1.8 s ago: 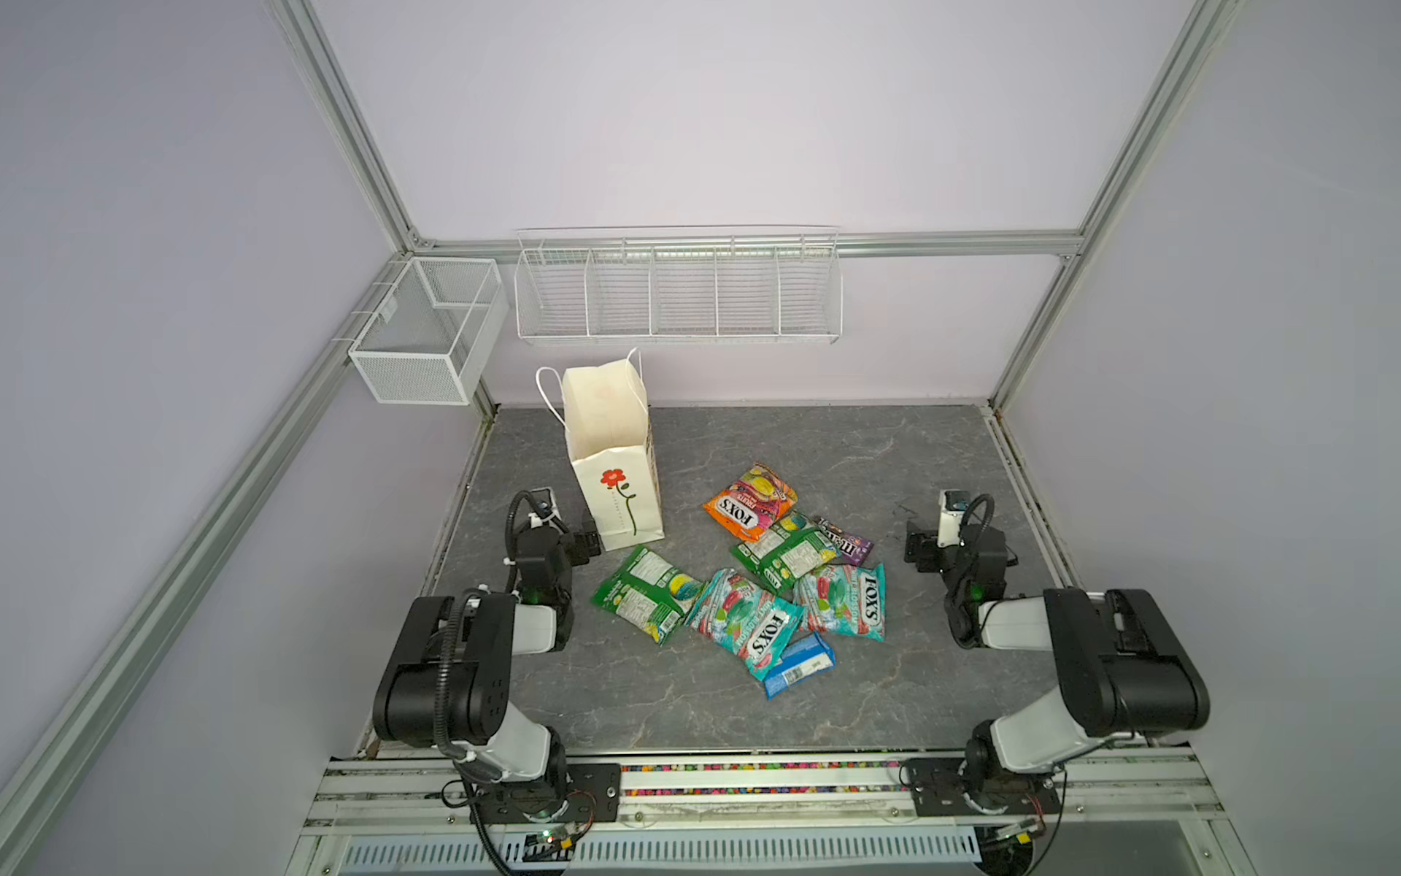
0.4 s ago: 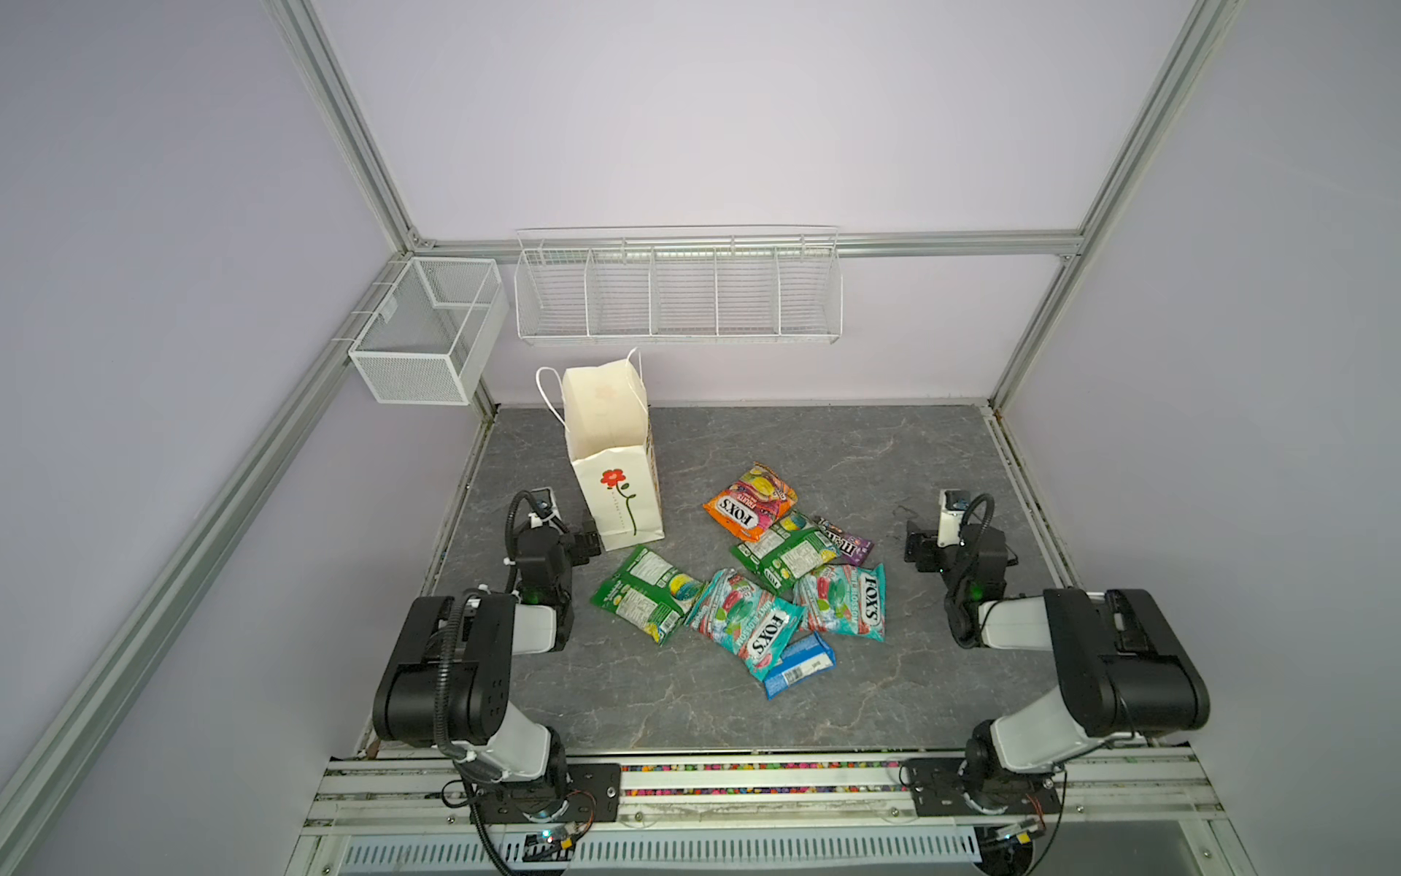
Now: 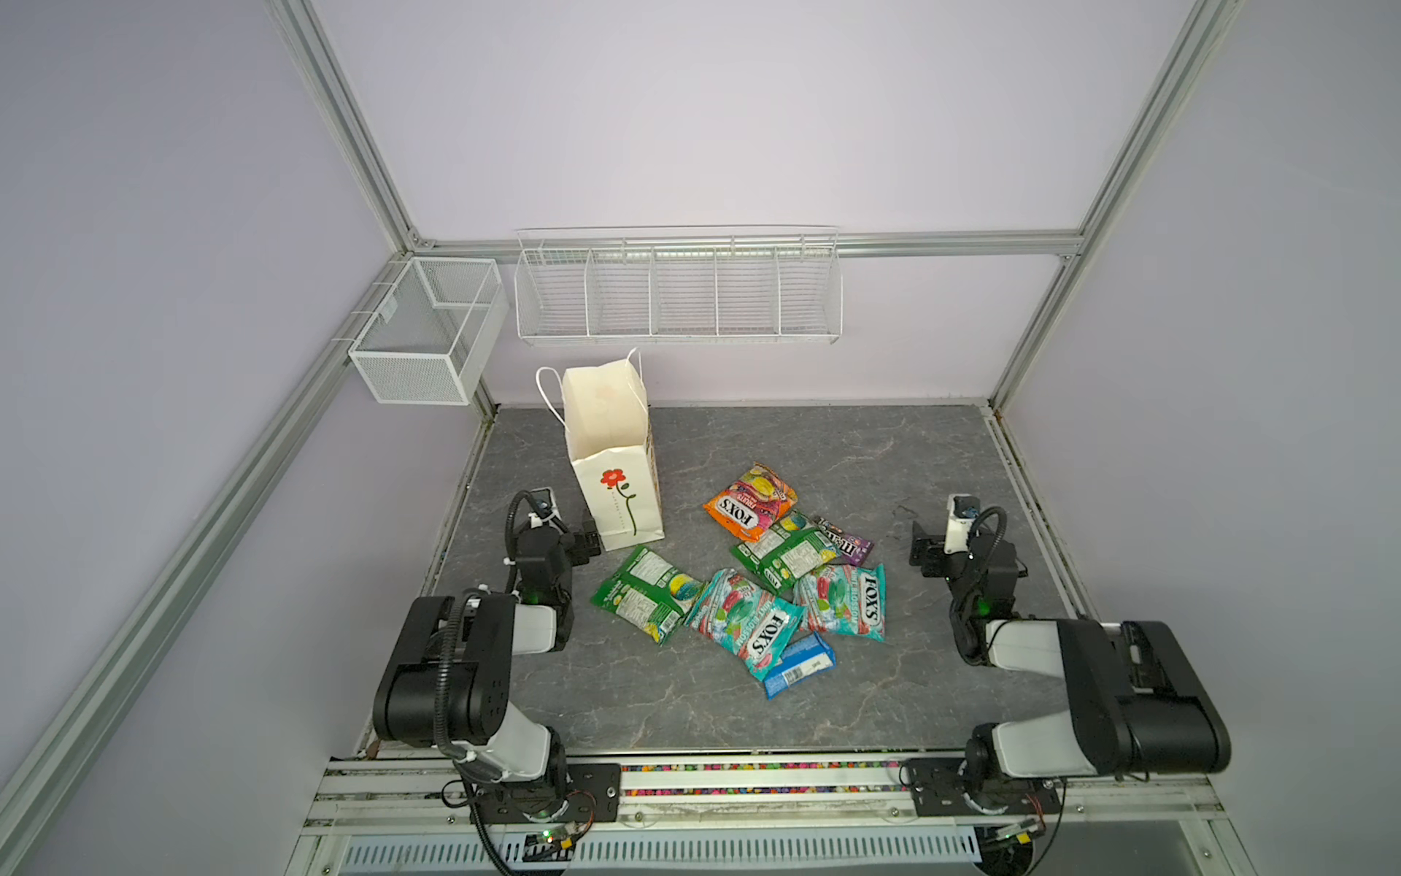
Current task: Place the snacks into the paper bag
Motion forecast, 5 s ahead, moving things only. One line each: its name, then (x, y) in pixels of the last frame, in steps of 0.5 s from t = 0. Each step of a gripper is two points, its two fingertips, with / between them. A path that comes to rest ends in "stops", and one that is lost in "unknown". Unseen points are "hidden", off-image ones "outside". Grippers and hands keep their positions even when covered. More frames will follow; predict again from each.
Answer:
white paper bag with red flower: (615, 456) (615, 456) (615, 456) (615, 456) (615, 456) (615, 456) (606, 458) (586, 460) (576, 478) (569, 502) (560, 506)
robot's left gripper: (531, 522)/(585, 514) (513, 501)/(572, 486) (478, 502)/(542, 474) (492, 474)/(552, 449) (533, 449)/(580, 431) (544, 446)/(576, 433) (562, 442)/(564, 442) (542, 433)/(544, 433) (517, 468)/(519, 467) (517, 496)/(519, 496) (507, 507)/(510, 506)
robot's right gripper: (914, 524)/(962, 523) (919, 467)/(974, 463) (937, 502)/(991, 513) (953, 548)/(1009, 559) (950, 564)/(1006, 577) (948, 565)/(1005, 577) (947, 565)/(1003, 577) (941, 567)/(997, 577) (892, 578)/(938, 582) (821, 592)/(863, 586) (729, 616)/(772, 611)

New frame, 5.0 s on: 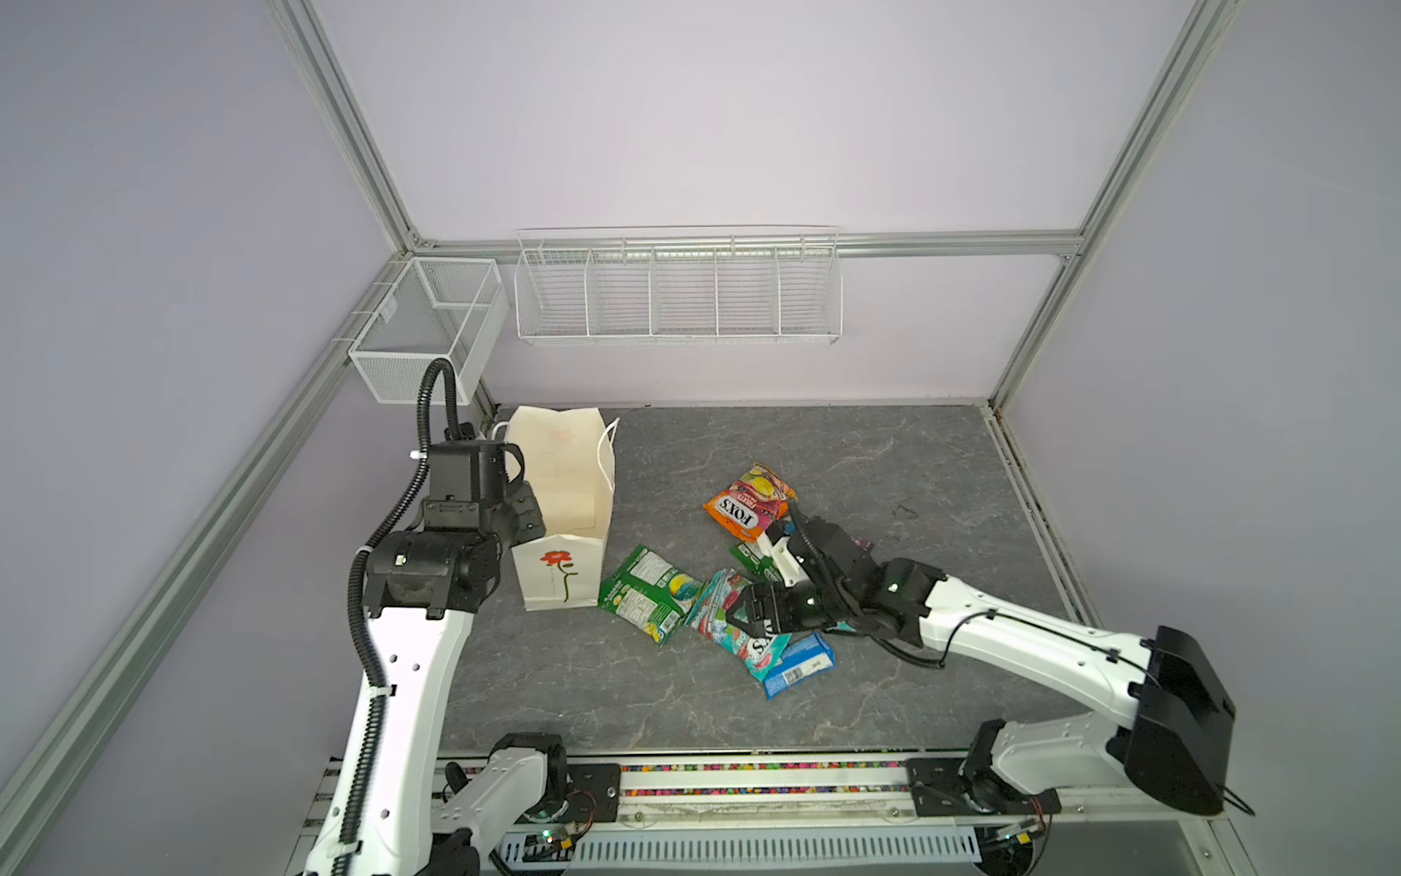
white paper bag with red flower: (560, 506) (554, 508) (551, 512) (550, 515) (552, 515) (553, 518) (562, 523) (570, 529) (591, 534) (612, 536) (626, 534)
green and yellow snack packet: (648, 593) (648, 593) (648, 593) (648, 593) (648, 593) (652, 592) (682, 583) (711, 573) (738, 558) (761, 543) (775, 523)
robot's left gripper: (507, 507)/(510, 506) (500, 514)/(502, 513) (498, 515)/(500, 514) (497, 519)/(499, 518) (497, 520)/(499, 519) (497, 522)/(499, 521) (498, 526)/(500, 525) (507, 530)/(509, 530) (539, 530)/(541, 530) (560, 522)/(562, 521) (576, 517)/(578, 517)
robot's right gripper: (728, 616)/(772, 611) (657, 640)/(702, 645) (647, 621)/(682, 635) (653, 623)/(683, 639) (662, 620)/(681, 632) (671, 608)/(682, 614) (674, 607)/(677, 608) (693, 579)/(695, 580) (728, 552)/(730, 553) (767, 533)/(770, 533) (769, 517)/(771, 515)

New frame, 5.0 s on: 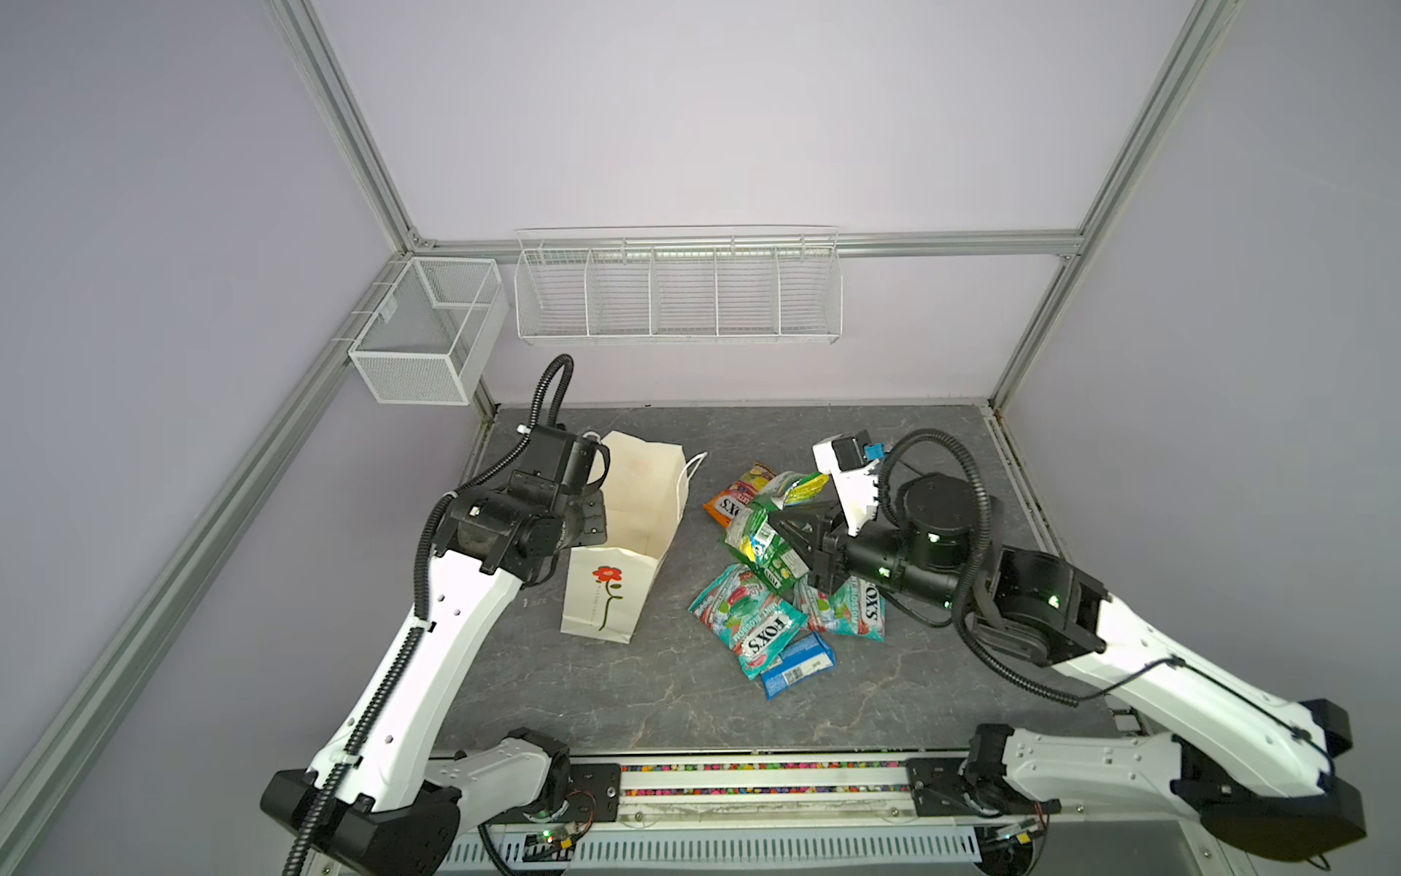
white paper bag with red flower: (626, 534) (631, 536) (635, 537) (636, 539) (637, 539) (642, 539) (645, 542) stops
green and yellow snack packet: (775, 523) (738, 504) (706, 484) (695, 471) (693, 491) (690, 505) (682, 528) (673, 554) (670, 580) stops
robot's left gripper: (576, 517)/(578, 517) (580, 516)/(582, 515) (589, 524)/(591, 523) (588, 527)/(590, 527) (591, 528)/(593, 527) (595, 528)/(597, 528) stops
robot's right gripper: (769, 517)/(771, 515) (743, 517)/(745, 514) (708, 479)/(709, 476) (686, 468)/(687, 466) (684, 494)/(686, 492) (686, 503)/(688, 501) (680, 508)/(683, 506) (674, 510)/(686, 498) (681, 523)/(713, 492) (746, 548)/(790, 514) (764, 595)/(808, 576)

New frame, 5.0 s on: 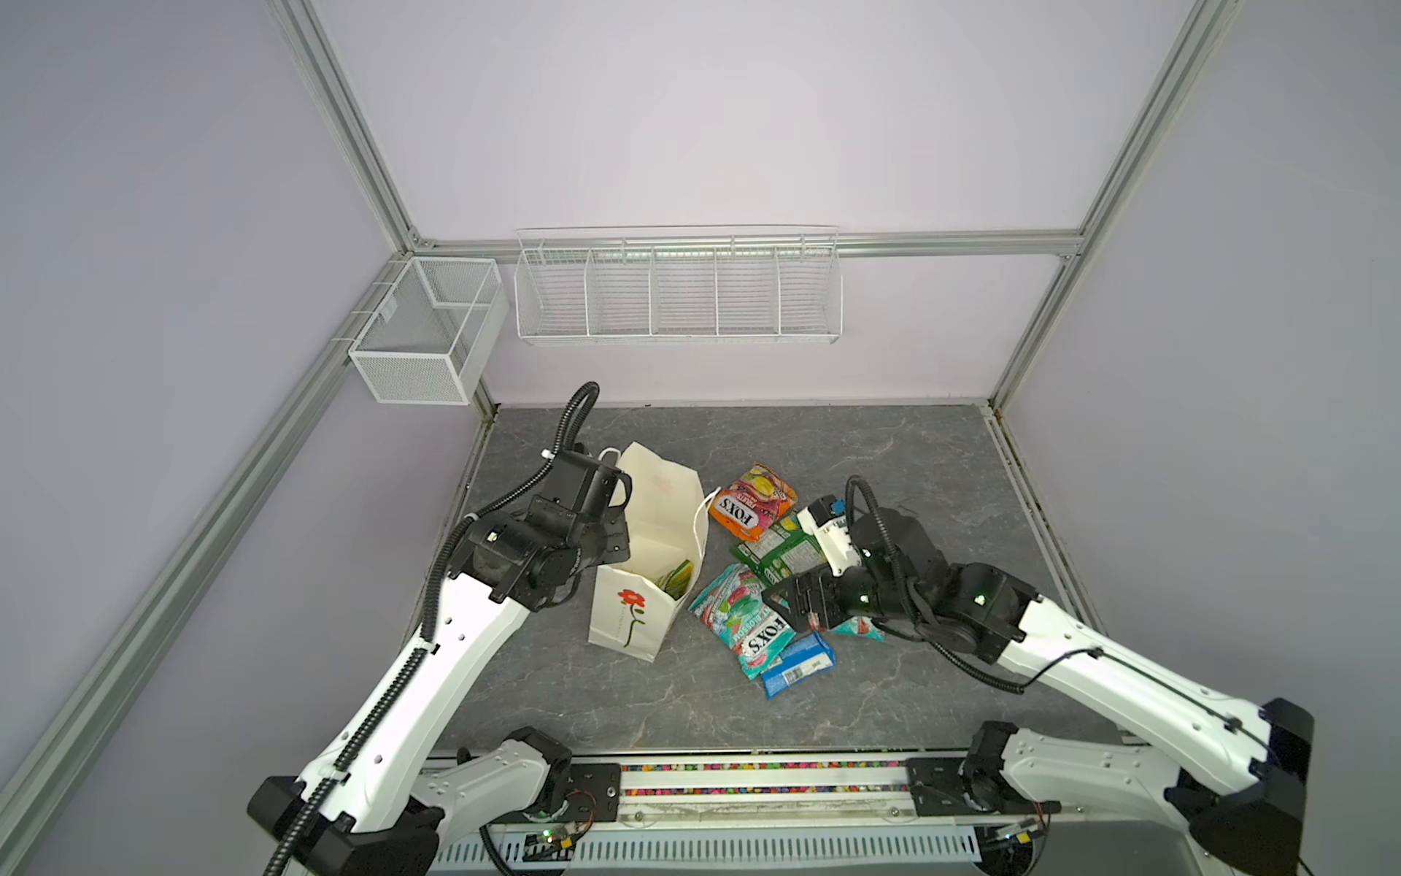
white paper bag with red flower: (650, 550) (651, 550) (652, 550) (652, 550) (652, 550) (652, 550) (656, 550) (666, 550) (678, 546) stops
teal Fox's candy packet: (746, 620) (746, 620) (746, 620) (746, 620) (746, 620) (746, 620) (751, 616) (774, 617) (787, 608) (804, 592) (827, 568)
robot's left gripper: (603, 532)/(605, 532) (605, 533)/(607, 533) (604, 534)/(606, 533) (604, 535)/(606, 534) (605, 535)/(607, 534) (606, 534)/(608, 534) (609, 535)/(611, 535) (618, 535)/(620, 534) (630, 530)/(632, 530) (633, 524)/(634, 524) (635, 520)/(636, 519)
robot's right gripper: (764, 595)/(807, 576) (774, 628)/(816, 621) (772, 634)/(805, 635) (777, 635)/(807, 638) (776, 636)/(794, 639) (782, 634)/(784, 634) (776, 618)/(778, 618) (784, 604)/(786, 604) (792, 593)/(794, 592) (810, 576)/(812, 575) (833, 552)/(835, 551)

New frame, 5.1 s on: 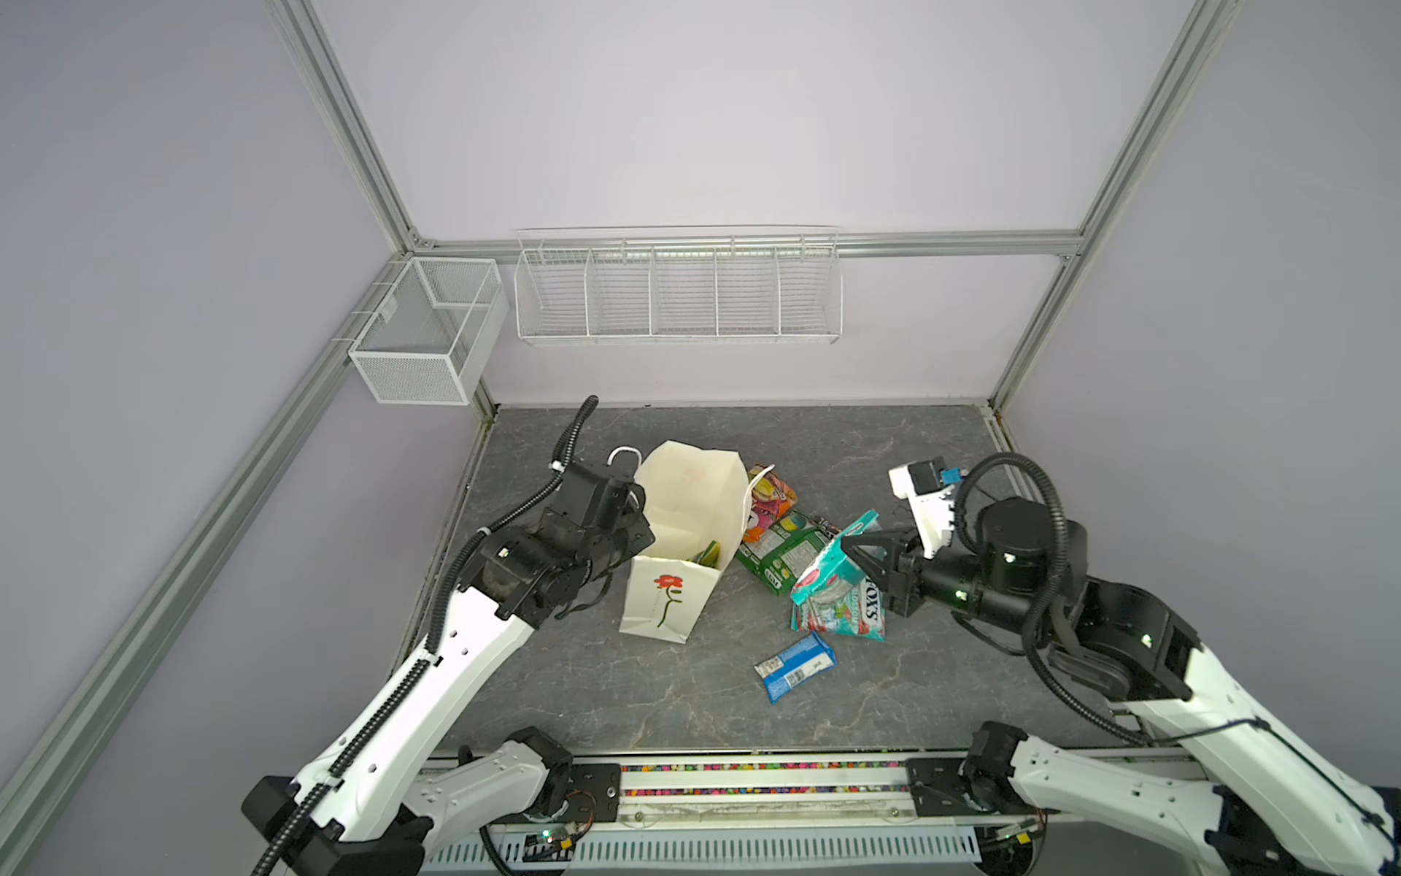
teal Fox's candy packet: (832, 563) (801, 554) (770, 546) (732, 533) (699, 508) (699, 493) (687, 479) (681, 482) (677, 486) (659, 480) (683, 558)
robot's right gripper: (841, 543)/(843, 541) (828, 528)/(830, 526) (786, 528)/(787, 526) (740, 512)/(740, 510) (701, 485)/(701, 483) (691, 467)/(692, 466) (691, 451)/(692, 451) (681, 448)/(682, 448) (674, 452)/(674, 452) stops

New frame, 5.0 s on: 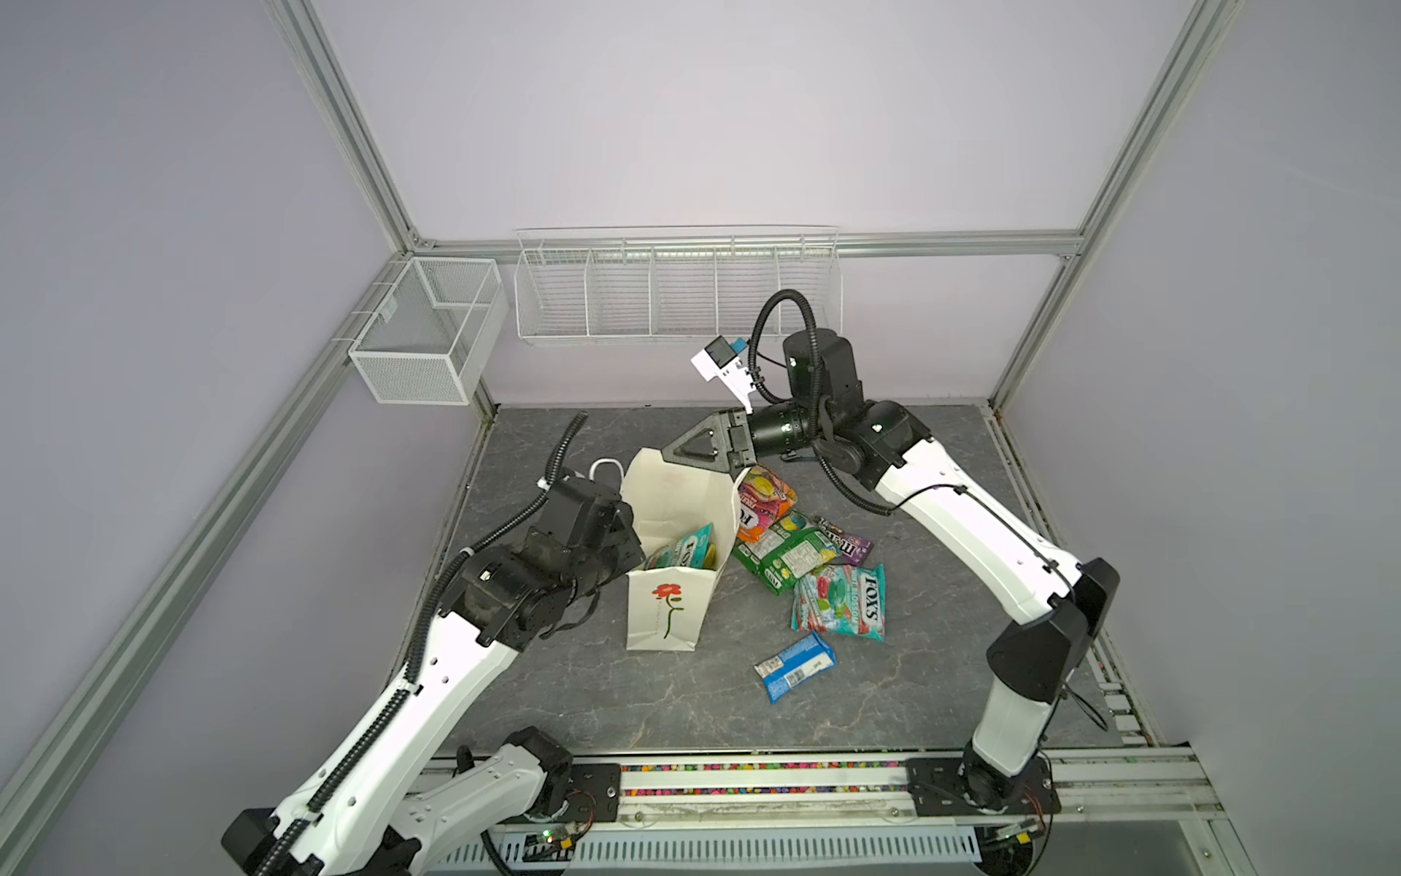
robot's left gripper: (626, 541)/(629, 539) (622, 542)/(625, 540) (607, 543)/(626, 534) (591, 542)/(625, 526) (580, 543)/(615, 527) (580, 546)/(612, 529) (582, 536)/(618, 522) (588, 515)/(619, 504) (604, 506)/(628, 498) stops
robot's right gripper: (664, 455)/(674, 450) (721, 465)/(737, 448) (764, 531)/(794, 511) (799, 587)/(839, 573) (810, 619)/(855, 610) (822, 654)/(866, 647) (818, 653)/(853, 649) (811, 644)/(845, 639) (809, 644)/(838, 640) (808, 651)/(832, 648) (809, 648)/(820, 647)

